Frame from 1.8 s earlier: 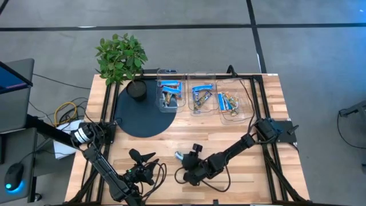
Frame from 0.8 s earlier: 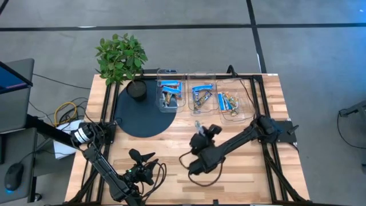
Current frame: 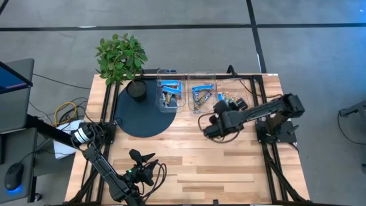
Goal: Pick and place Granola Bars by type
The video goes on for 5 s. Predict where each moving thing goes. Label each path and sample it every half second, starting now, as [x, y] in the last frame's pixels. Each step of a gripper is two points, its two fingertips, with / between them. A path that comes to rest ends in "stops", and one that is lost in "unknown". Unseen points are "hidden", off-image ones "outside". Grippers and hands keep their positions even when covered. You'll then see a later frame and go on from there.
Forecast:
wrapped granola bar: [228, 107] hidden hidden [238, 108] stops
robot's left gripper: [155, 153]/[157, 159] [156, 153]/[158, 158] [155, 153]/[158, 158] [158, 153]/[161, 159] [164, 146]/[168, 151] [178, 117]/[183, 122] [215, 132]/[212, 141] [185, 98]/[183, 107] [175, 95]/[171, 104] [158, 94]/[157, 104] [131, 101]/[130, 110]
robot's right gripper: [224, 106]/[228, 103] [234, 99]/[238, 96] [235, 99]/[242, 96] [227, 100]/[235, 94] [222, 115]/[229, 106] [224, 124]/[231, 113] [219, 123]/[225, 110] [234, 114]/[234, 97] [236, 102]/[237, 88] [242, 111]/[242, 97] [242, 114]/[241, 100]

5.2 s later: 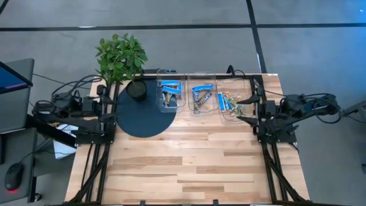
robot's left gripper: [125, 103]/[124, 112] [126, 106]/[127, 114] [134, 112]/[135, 119] [138, 115]/[138, 123] [141, 112]/[141, 119] stops
robot's right gripper: [236, 117]/[236, 104] [235, 120]/[234, 107] [232, 122]/[231, 110] [234, 122]/[234, 110] [232, 123]/[231, 112] [229, 124]/[229, 113] stops

